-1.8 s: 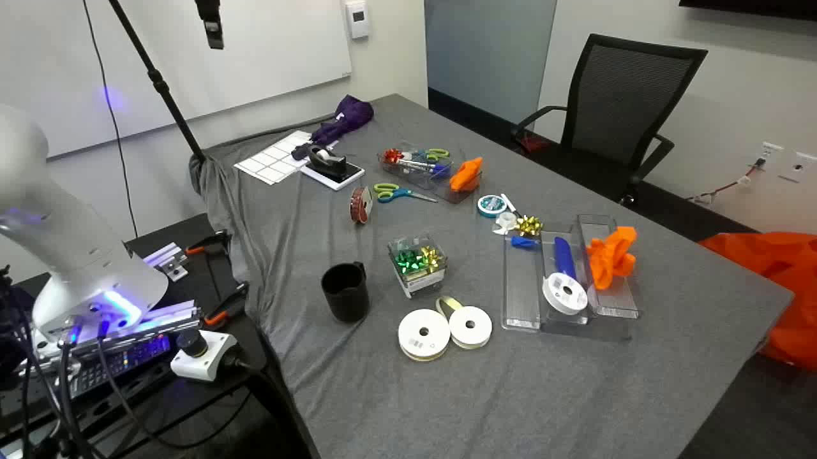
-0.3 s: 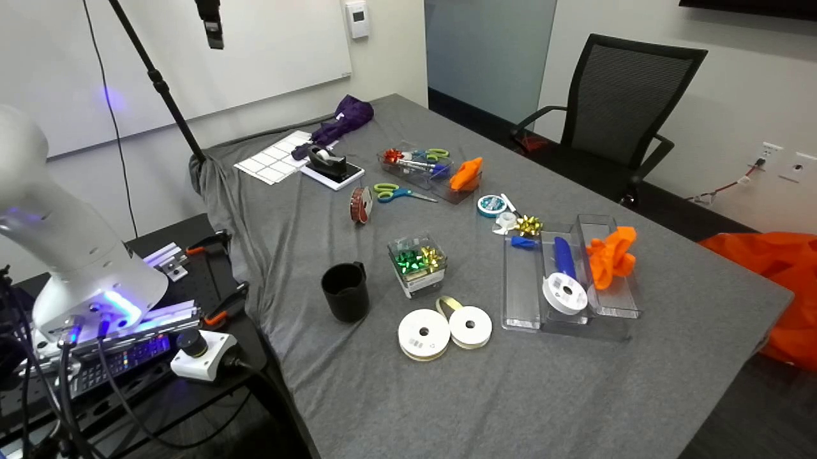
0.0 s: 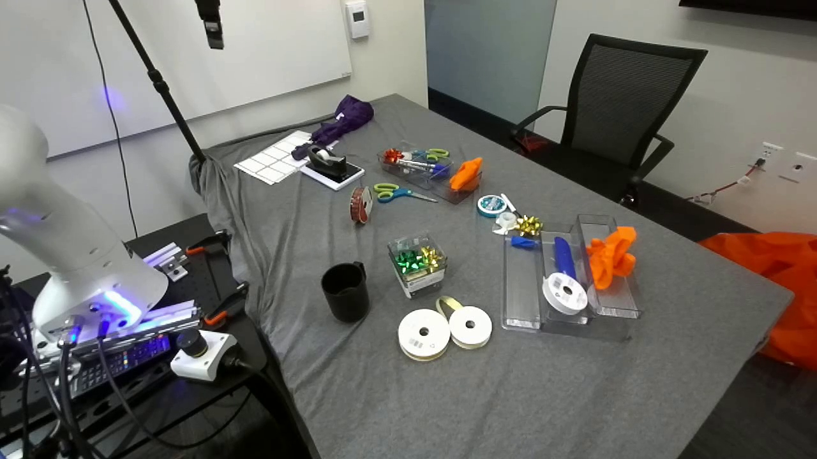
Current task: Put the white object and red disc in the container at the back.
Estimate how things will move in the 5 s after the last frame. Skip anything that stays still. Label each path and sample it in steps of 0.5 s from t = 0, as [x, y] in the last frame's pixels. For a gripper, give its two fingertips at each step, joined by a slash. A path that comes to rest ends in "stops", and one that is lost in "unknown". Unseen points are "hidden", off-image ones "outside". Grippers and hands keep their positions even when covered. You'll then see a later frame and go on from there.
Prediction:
gripper: [217, 47]/[216, 35] [217, 47]/[216, 35] [217, 47]/[216, 35] [217, 47]/[216, 35] [217, 47]/[216, 35] [250, 45]/[253, 30] [314, 67]/[326, 47] [347, 88]/[366, 68] [349, 88]/[369, 68] [390, 110]/[408, 90] [437, 140]/[450, 121]

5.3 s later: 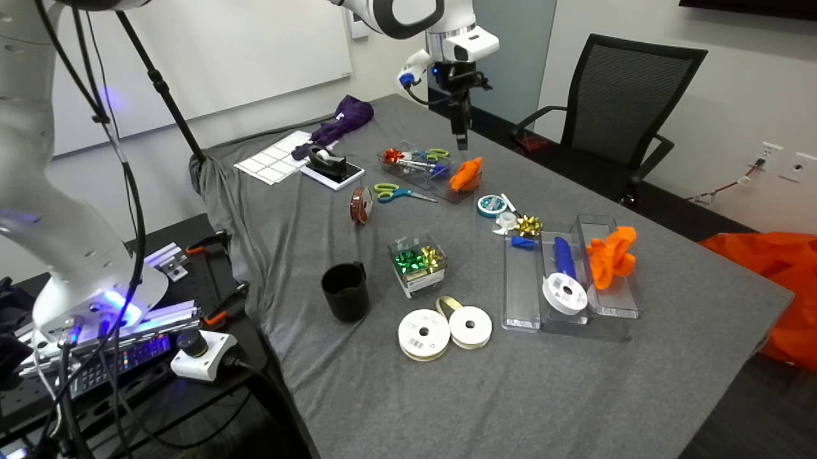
gripper: [462, 147]/[464, 129] [465, 149]/[467, 131] [466, 166]/[465, 146] [472, 205]/[470, 181] [485, 224]/[483, 201] [489, 234]/[488, 211] [490, 239]/[491, 217] [496, 241]/[498, 220] [498, 239]/[500, 224] stops

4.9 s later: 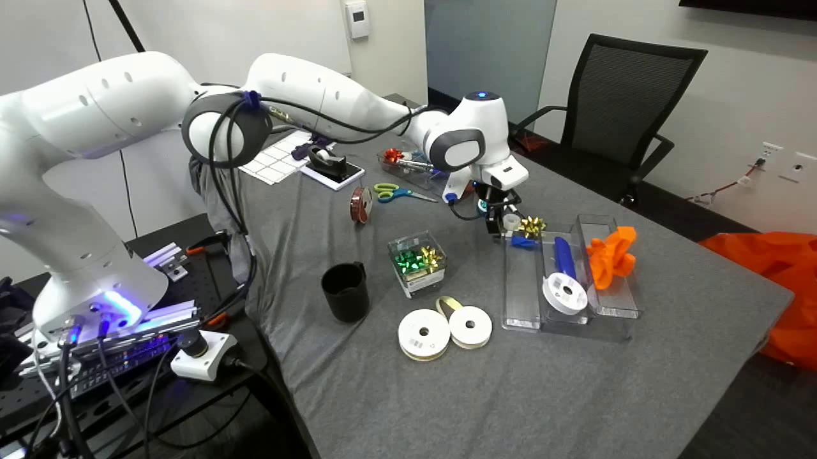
white tape dispenser: [509, 224] [511, 223] [510, 207] [509, 191] [506, 182] [499, 176] [492, 170] [468, 166] [450, 166] [434, 165] [425, 163]
gripper: [496, 241]/[498, 229] [499, 234]/[499, 231] [501, 222]/[501, 219] [499, 202]/[499, 199] [498, 194]/[496, 191] [498, 181]/[495, 178] [496, 181]/[493, 178] [477, 176]/[473, 174] [461, 174]/[457, 173] [442, 175]/[438, 174] [437, 171]/[433, 170]

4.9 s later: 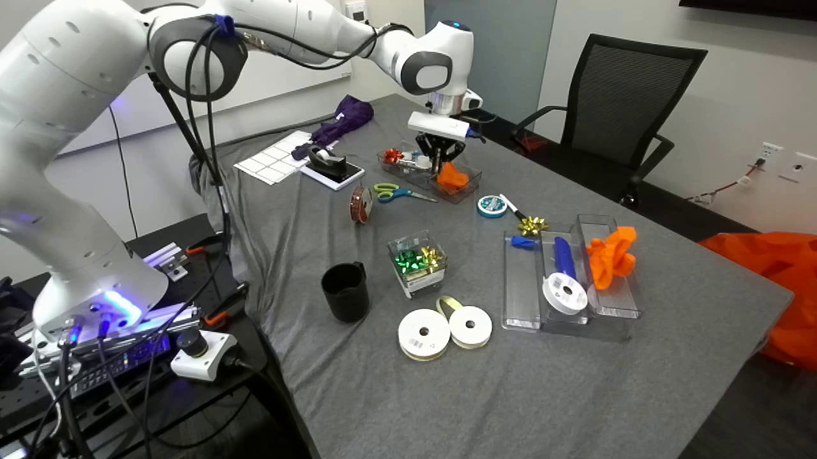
white tape dispenser: [426, 163] [416, 160] [408, 158] [410, 160] stops
gripper: [438, 172]/[434, 171] [421, 167]/[417, 166] [415, 168]/[412, 166] [418, 171]/[415, 169] [424, 172]/[419, 167] [431, 178]/[413, 165] [442, 186]/[411, 177] [442, 196]/[406, 194] [442, 200]/[405, 200] [439, 195]/[404, 197] [415, 185]/[380, 188]

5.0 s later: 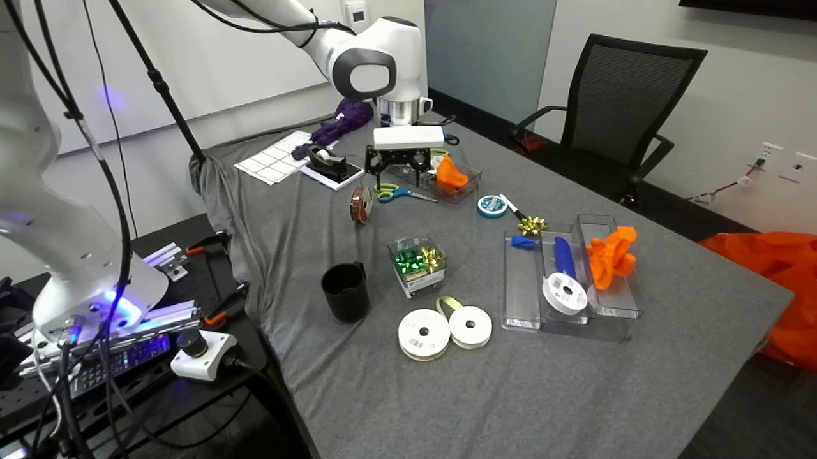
red ribbon spool: [360, 205] [360, 205] [360, 205] [360, 205] [367, 204] [385, 188] [390, 156] [391, 150] [394, 128] [404, 141] [403, 144]
gripper: [415, 185]/[380, 188] [387, 190]/[353, 190] [372, 189]/[339, 189] [368, 196]/[346, 195] [369, 200]/[358, 199] [387, 182]/[377, 181] [393, 150]/[383, 149] [393, 146]/[383, 145] [396, 121]/[386, 123] [405, 135]/[397, 137] [407, 141]/[397, 143]

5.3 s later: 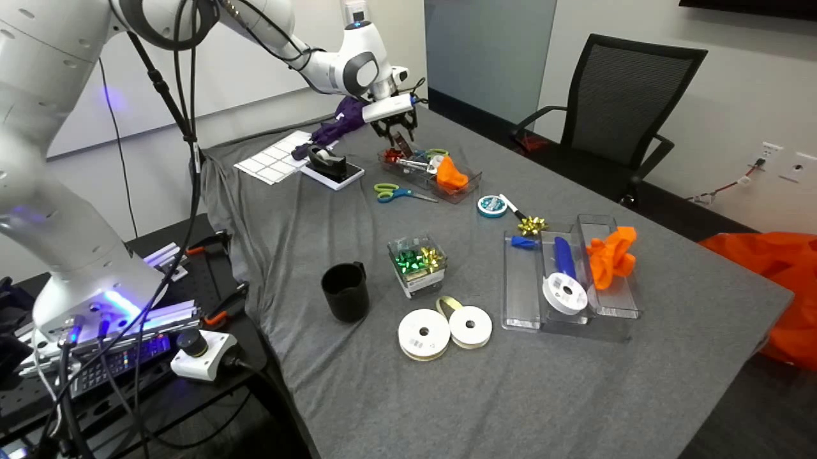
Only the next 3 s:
gripper: [410, 140]/[393, 144] [424, 132]/[397, 140] [431, 135]/[402, 143] [436, 142]/[406, 148] [450, 136]/[418, 145] [449, 136]/[418, 145] [473, 137]/[439, 147]

